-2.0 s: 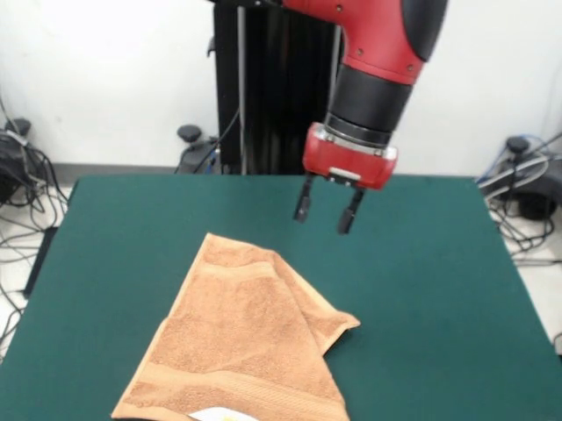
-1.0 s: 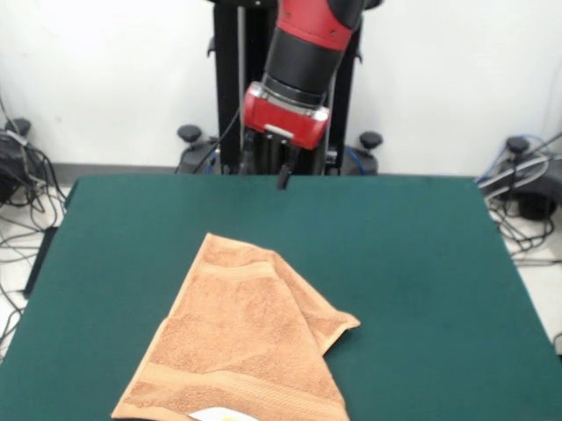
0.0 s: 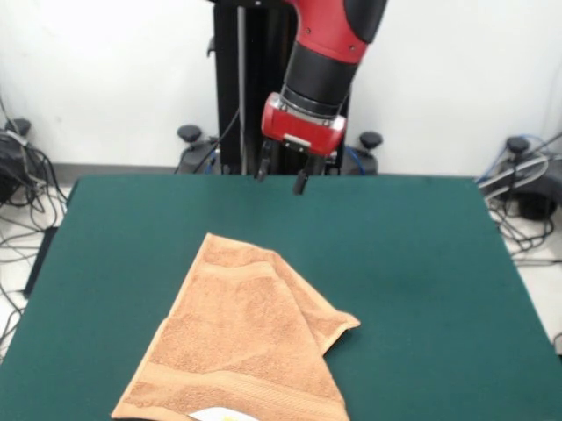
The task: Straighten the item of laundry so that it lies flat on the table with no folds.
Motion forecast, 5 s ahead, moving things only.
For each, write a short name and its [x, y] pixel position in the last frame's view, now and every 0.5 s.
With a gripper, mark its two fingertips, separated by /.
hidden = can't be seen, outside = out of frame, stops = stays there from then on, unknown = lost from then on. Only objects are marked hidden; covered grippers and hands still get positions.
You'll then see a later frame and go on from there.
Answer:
gripper: [294, 192]/[266, 183] [289, 208]/[261, 198] [281, 245]/[254, 234] [255, 269]/[230, 259] [264, 281]/[241, 270] [269, 284]/[247, 273] [275, 288]/[251, 277] [287, 290]/[262, 277] [300, 299]/[275, 286] [312, 317]/[287, 304] [317, 333]/[292, 321]

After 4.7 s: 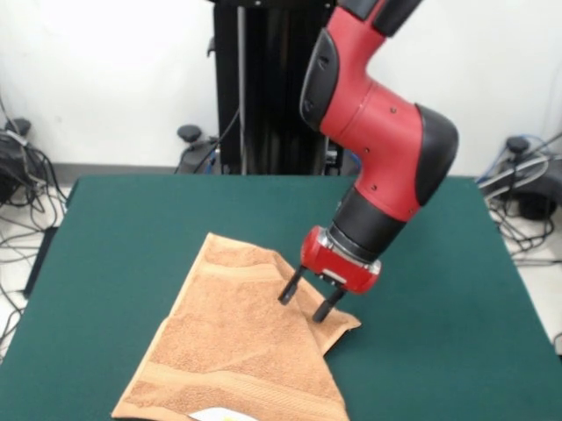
gripper: [314, 320]/[289, 308] [316, 335]/[292, 323] [317, 337]/[292, 324] [328, 335]/[303, 322] [353, 332]/[327, 319] [367, 335]/[339, 322] [363, 338]/[335, 325] [361, 347]/[333, 335] [364, 360]/[337, 350] [353, 371]/[326, 362] [329, 372]/[301, 363]

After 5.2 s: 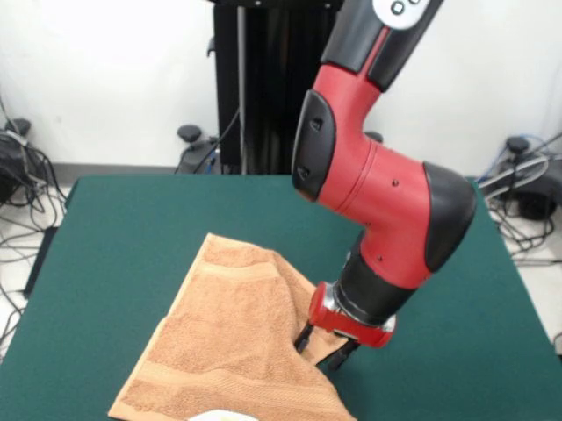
gripper: [328, 368]/[301, 359] [301, 332]/[274, 321] [289, 319]/[262, 306] [288, 316]/[261, 304] [290, 317]/[263, 305] [306, 316]/[281, 306] [303, 315]/[279, 305] [268, 319]/[243, 308] [259, 322]/[234, 311] [260, 323]/[239, 313] [263, 320]/[262, 320]

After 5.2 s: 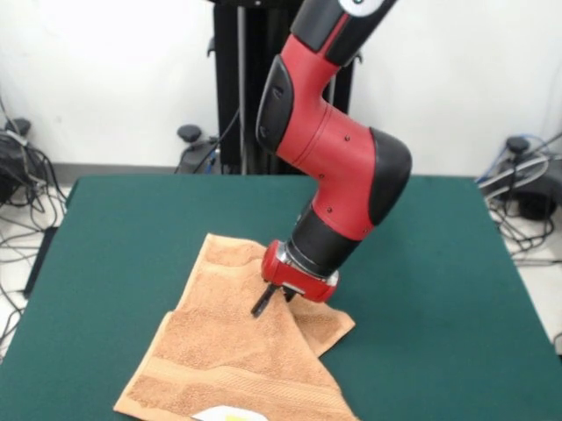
orange towel: [241, 340] [240, 341] [231, 342] [211, 341] [189, 336] [189, 324] [216, 298] [234, 272] [220, 264] [194, 265] [167, 281]
gripper: [263, 320]/[262, 320] [260, 320]/[260, 320] [259, 322]/[258, 322] [221, 314]/[220, 314] [176, 284]/[175, 284] [176, 272]/[176, 272] [211, 242]/[211, 242] [225, 209]/[224, 209] [208, 194]/[207, 194] [185, 191]/[184, 190] [148, 219]/[148, 219]

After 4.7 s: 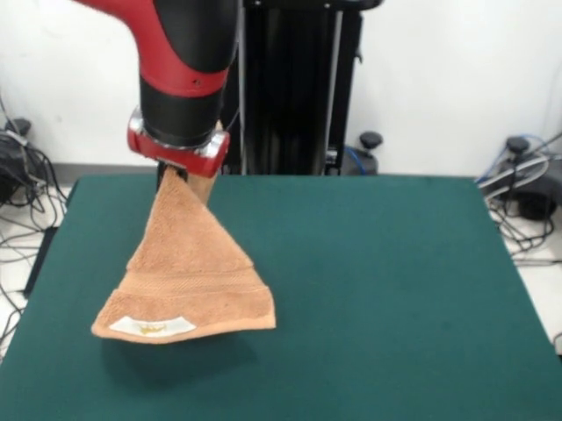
orange towel: [183, 268] [156, 290] [161, 303] [169, 276] [155, 241] [164, 246] [199, 262] [212, 261] [241, 268] [302, 276] [272, 271]
gripper: [172, 199]/[171, 199] [137, 229]/[136, 229] [152, 242]/[151, 242] [164, 219]/[164, 219] [143, 181]/[143, 180] [167, 189]/[167, 189] [212, 210]/[212, 210] [221, 203]/[221, 203] [251, 212]/[251, 212] [313, 220]/[312, 220] [240, 215]/[239, 215]

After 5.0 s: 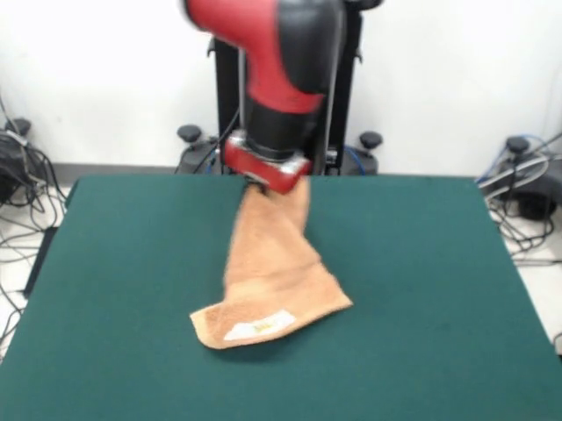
orange towel: [272, 271] [204, 251] [186, 249] [203, 252] [207, 255] [247, 258] [274, 267] [219, 273] [199, 278] [245, 290] [252, 293]
gripper: [243, 216]/[243, 216] [160, 194]/[160, 193] [182, 198]/[181, 198] [225, 209]/[224, 209] [223, 210]/[223, 210] [258, 211]/[258, 211] [284, 215]/[284, 215] [209, 219]/[209, 219] [199, 224]/[198, 224] [254, 232]/[254, 231] [258, 234]/[258, 233]

